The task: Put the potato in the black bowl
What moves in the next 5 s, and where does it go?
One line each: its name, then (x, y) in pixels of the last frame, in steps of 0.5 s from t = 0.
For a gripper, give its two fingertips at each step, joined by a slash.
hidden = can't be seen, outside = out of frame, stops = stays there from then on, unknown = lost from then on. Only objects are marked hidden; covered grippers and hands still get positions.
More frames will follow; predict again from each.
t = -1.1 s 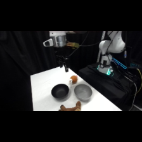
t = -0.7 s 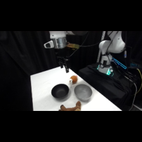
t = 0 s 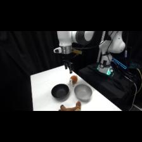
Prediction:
brown plush potato: (74, 80) (74, 80) (74, 80) (74, 80) (74, 80) (74, 80) (74, 78) (72, 75) (67, 77) (62, 82) (60, 88)
black robot gripper: (71, 73)/(66, 69) (71, 74)/(68, 70) (73, 76)/(70, 72) (76, 79)/(73, 75) (77, 80)/(74, 76) (76, 79)/(75, 77) (75, 77)/(74, 76) (74, 73)/(72, 72) (69, 75)/(68, 73) (64, 81)/(63, 78) (62, 86)/(60, 83)

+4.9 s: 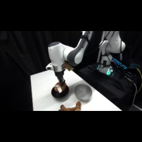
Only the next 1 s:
brown plush potato: (60, 87) (61, 89) (61, 91)
black robot gripper: (62, 86)/(61, 83) (61, 85)/(59, 81) (59, 85)/(57, 79)

